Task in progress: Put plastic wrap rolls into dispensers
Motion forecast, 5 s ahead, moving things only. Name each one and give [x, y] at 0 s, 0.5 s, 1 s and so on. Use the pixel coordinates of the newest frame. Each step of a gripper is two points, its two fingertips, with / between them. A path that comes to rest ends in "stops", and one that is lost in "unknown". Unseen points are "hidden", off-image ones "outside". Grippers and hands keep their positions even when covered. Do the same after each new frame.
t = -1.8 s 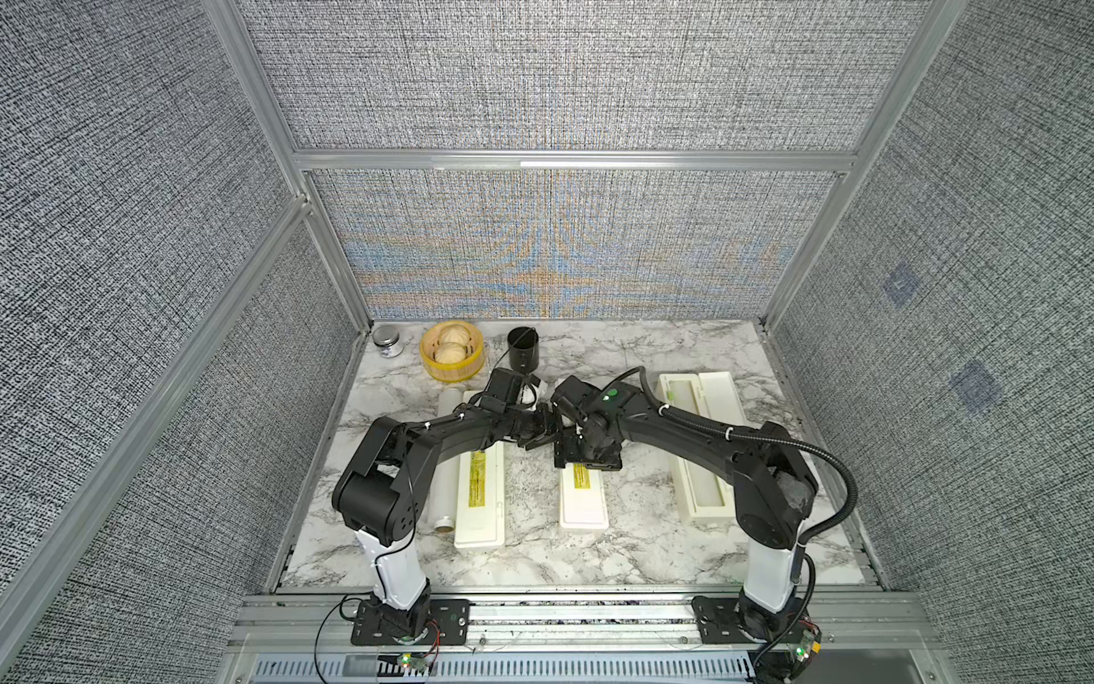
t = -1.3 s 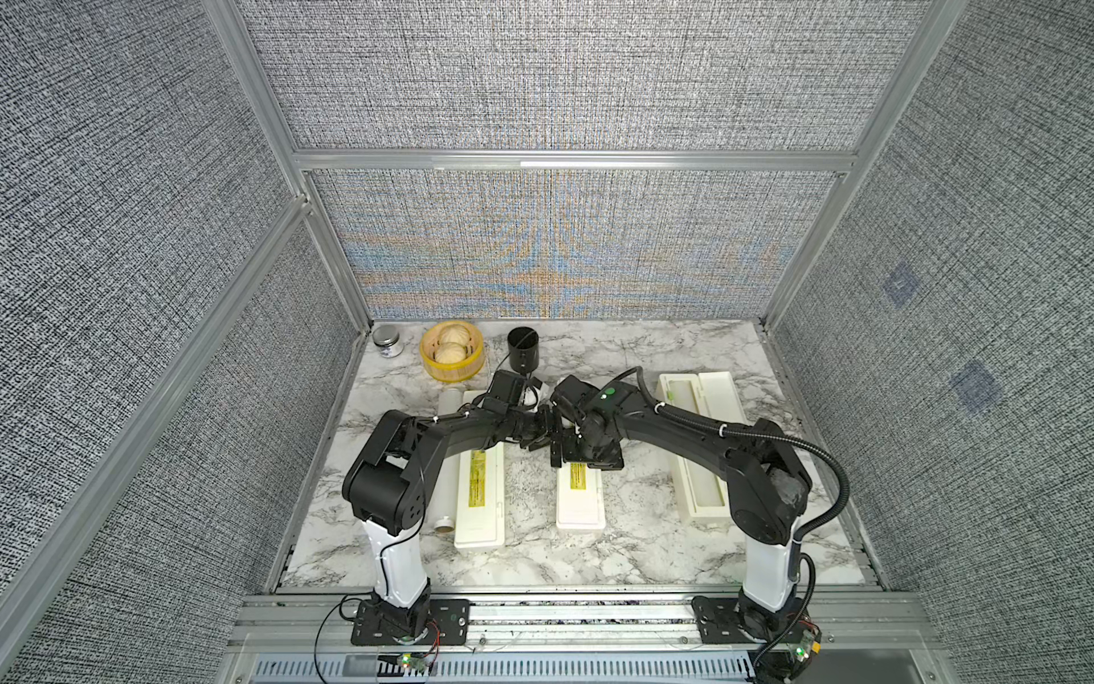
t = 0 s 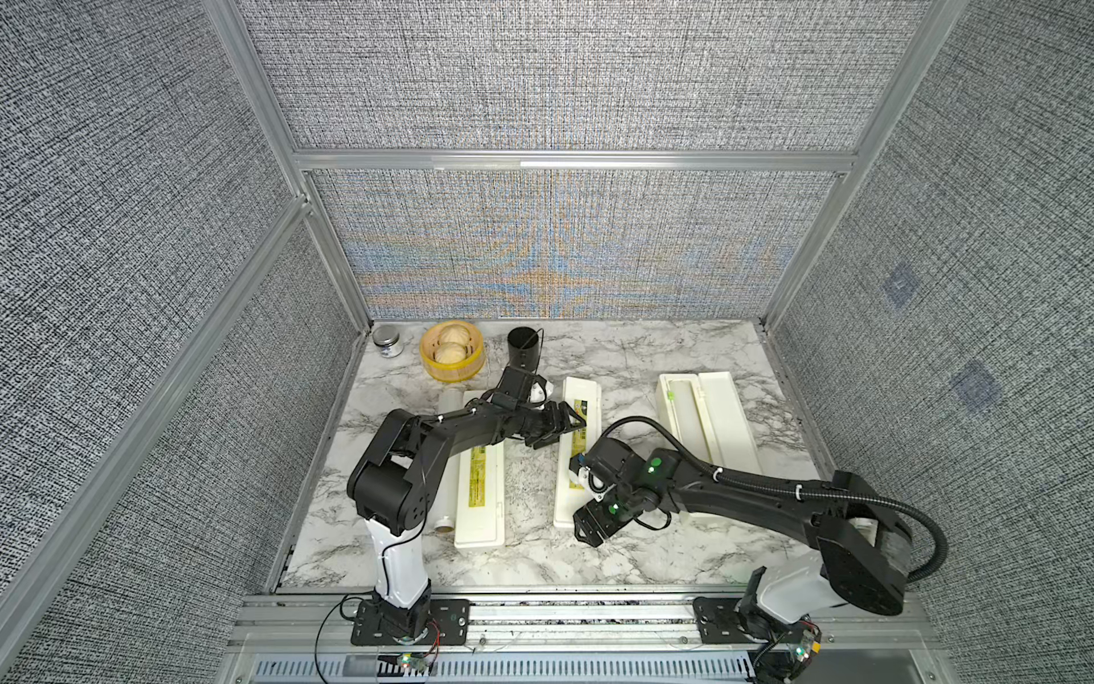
robot's left gripper: [563, 438]/[585, 426] [561, 450]/[585, 435] [558, 458]/[580, 442] [562, 461]/[580, 448] [566, 459]/[583, 447] [571, 458]/[587, 447] [572, 458]/[588, 448] [574, 460]/[590, 450] [578, 460]/[594, 450] [574, 466]/[590, 456] [568, 470]/[584, 460]
robot's right gripper: [579, 535]/[607, 514] [588, 527]/[614, 510] [586, 520]/[617, 502] [590, 475]/[616, 477] [578, 461]/[601, 467] [578, 452]/[600, 458] [589, 459]/[614, 464] [589, 475]/[618, 480] [585, 478]/[608, 485] [580, 495]/[602, 505] [577, 488]/[594, 500]

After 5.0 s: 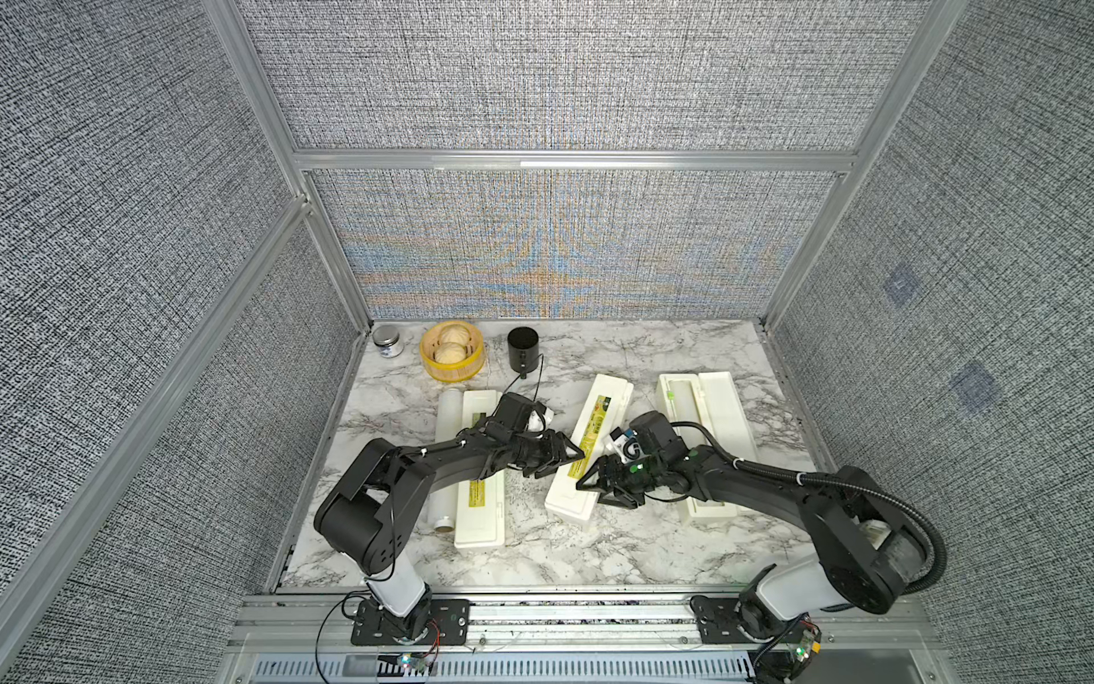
white hinged dispenser with yellow label: [590, 445] [598, 450] [600, 450] [602, 450] [610, 450] [615, 449] [620, 446] [610, 446] [602, 446] stops
robot's left gripper: [568, 470]/[584, 460] [575, 475]/[592, 465] [581, 451]/[597, 441] [590, 429]/[605, 420] [587, 437]/[603, 427] [586, 432]/[604, 418] [585, 433]/[604, 416] [585, 423]/[605, 407] [570, 462]/[592, 446] [572, 498]/[596, 483] [576, 508]/[598, 495]
robot's right gripper: [577, 488]/[594, 500] [597, 459]/[616, 472] [610, 410]/[629, 423] [606, 399]/[624, 411] [597, 398]/[615, 410] [594, 394]/[610, 405] [599, 402]/[617, 414] [605, 449]/[622, 457] [604, 466]/[623, 476] [601, 494]/[622, 505] [595, 503]/[616, 515]

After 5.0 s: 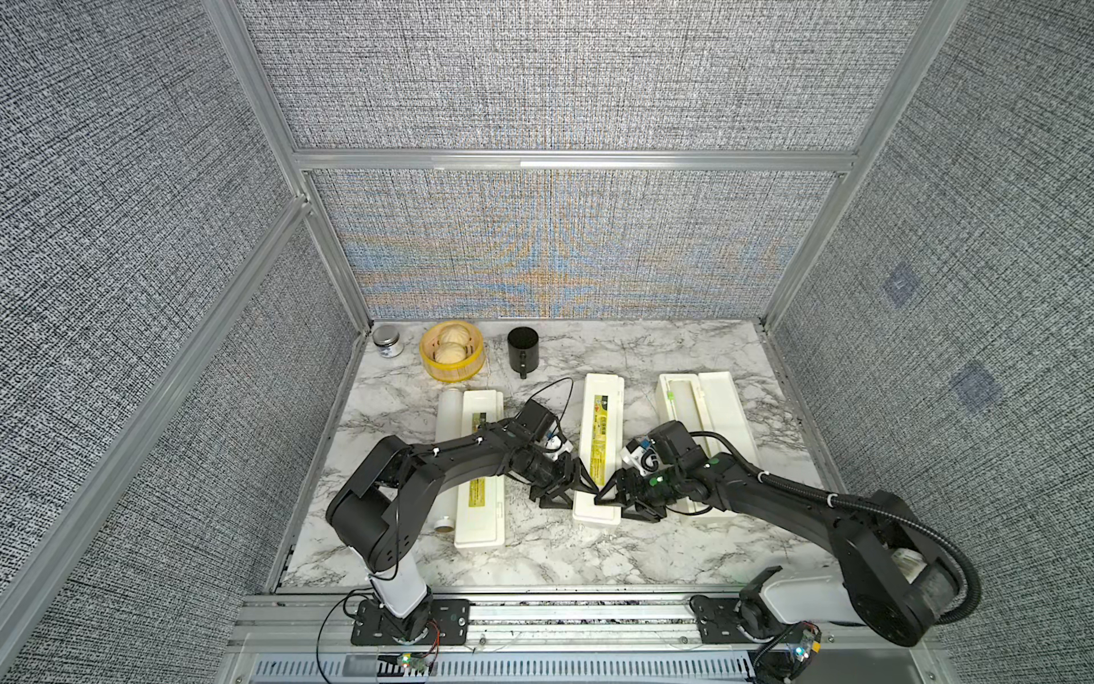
robot's left gripper: [576, 508]/[598, 495] [573, 502]/[595, 488] [571, 444]/[594, 431] [582, 414]/[603, 400] [585, 422]/[604, 408] [585, 423]/[604, 409] [587, 425]/[606, 411] [586, 425]/[604, 408] [581, 416]/[600, 396] [579, 414]/[599, 394] [559, 426]/[579, 404]
robot's right gripper: [595, 503]/[616, 515] [602, 492]/[625, 506] [617, 429]/[640, 443] [607, 397]/[627, 410] [604, 394]/[618, 406] [606, 390]/[619, 403] [605, 381]/[612, 389] [602, 384]/[611, 393] [604, 403]/[617, 413] [599, 410]/[611, 421] [593, 415]/[622, 427]

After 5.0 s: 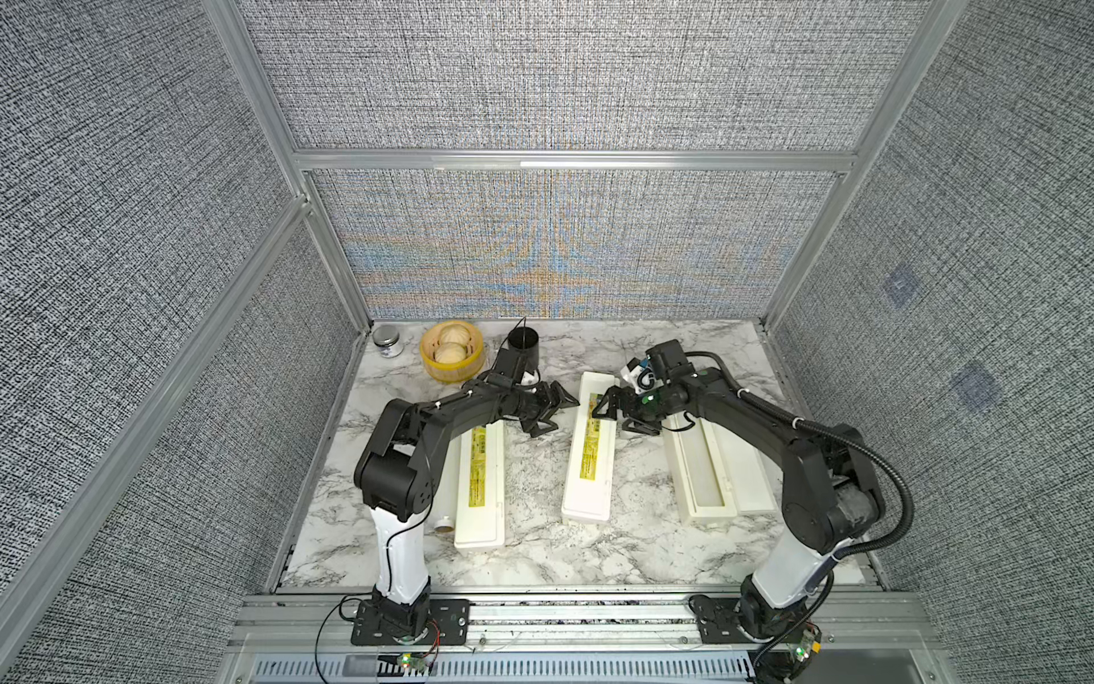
white hinged dispenser with yellow label: [591, 445] [591, 445] [599, 447] [598, 451] [600, 450] [600, 450] [603, 450] [607, 450] [621, 451] stops
robot's left gripper: [559, 426]/[579, 404] [546, 448]/[564, 429] [548, 445]/[565, 426] [564, 447]/[580, 429] [569, 443]/[587, 425] [570, 446]/[587, 429] [572, 446]/[587, 430] [573, 447]/[588, 432] [570, 439]/[587, 423] [540, 423]/[562, 407] [459, 450]/[491, 434]
robot's right gripper: [593, 415]/[622, 427] [575, 439]/[615, 446] [576, 447]/[615, 451] [575, 452]/[612, 455] [576, 450]/[616, 451] [578, 450]/[618, 449] [587, 447]/[621, 449] [615, 438]/[647, 446] [638, 446]/[675, 450] [597, 447]/[636, 445] [555, 446]/[591, 443]

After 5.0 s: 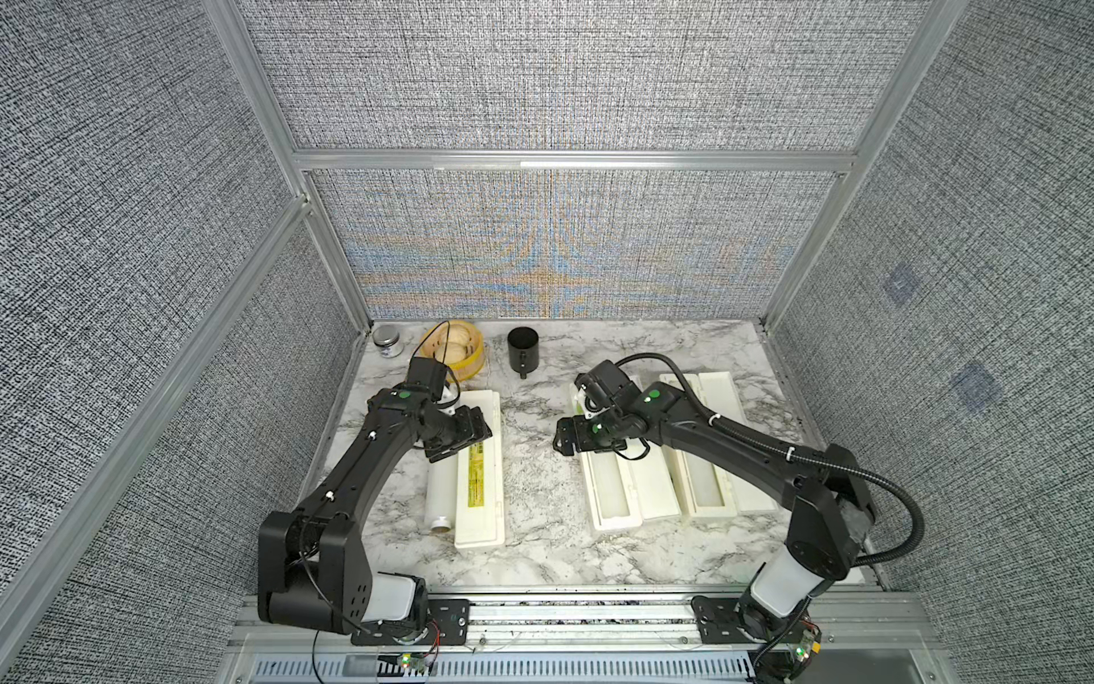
long white dispenser base: [480, 469] [501, 467] [528, 460] [527, 460] [528, 459] [536, 447] [543, 427] [538, 416] [527, 420] stops
white detachable dispenser lid with yellow label: [480, 465] [501, 464] [528, 457] [527, 457] [529, 455] [544, 441] [559, 419] [556, 410] [542, 414] stops
robot's left gripper: [459, 450]/[491, 434] [480, 473]/[507, 455] [499, 453]/[524, 434] [467, 463]/[494, 442] [458, 464]/[482, 442] [464, 453]/[487, 430] [495, 393]/[501, 370] [505, 369]/[499, 349] [506, 375]/[505, 355] stops
robot's right gripper: [555, 446]/[591, 443] [548, 451]/[584, 447] [531, 456]/[567, 445] [512, 462]/[548, 442] [507, 471]/[543, 452] [519, 448]/[552, 439] [536, 423]/[558, 427] [530, 418]/[544, 425] [519, 421]/[532, 429] [521, 424]/[532, 432] [519, 414]/[529, 426]

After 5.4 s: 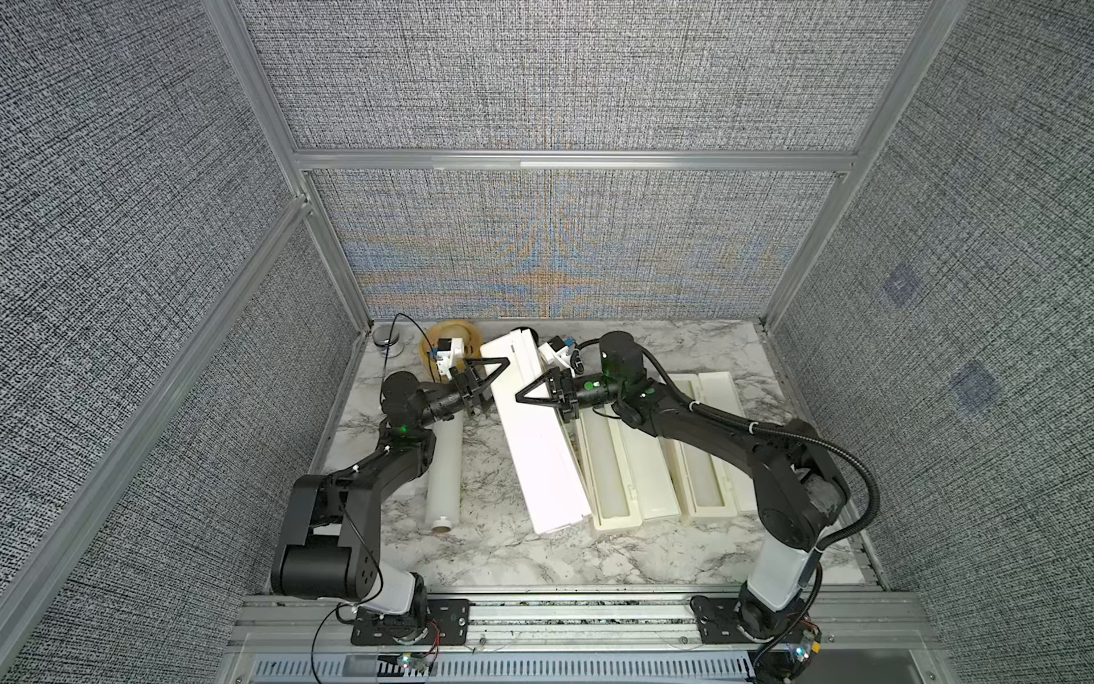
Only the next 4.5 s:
long white dispenser base: [533, 431] [530, 436] [518, 438] [491, 440] [484, 436] [483, 434] [486, 437] [505, 435] [530, 431] [550, 426]
white detachable dispenser lid with yellow label: [550, 426] [568, 421] [569, 430] [566, 446] [552, 454] [549, 460] stops
robot's left gripper: [510, 381]/[509, 364] [512, 382]/[511, 365] [500, 387]/[508, 371] [470, 387]/[476, 370] [461, 388]/[465, 370] [460, 389]/[465, 370] [461, 391]/[466, 372] [484, 393]/[491, 374] [512, 384]/[518, 366] [517, 377]/[521, 355]
robot's right gripper: [516, 397]/[522, 411] [535, 389]/[536, 405] [541, 399]/[557, 407] [532, 422]/[560, 428] [529, 435]/[563, 437] [529, 441]/[568, 439] [533, 426]/[573, 423] [547, 403]/[579, 403] [519, 412]/[531, 419] [530, 406]/[530, 407]

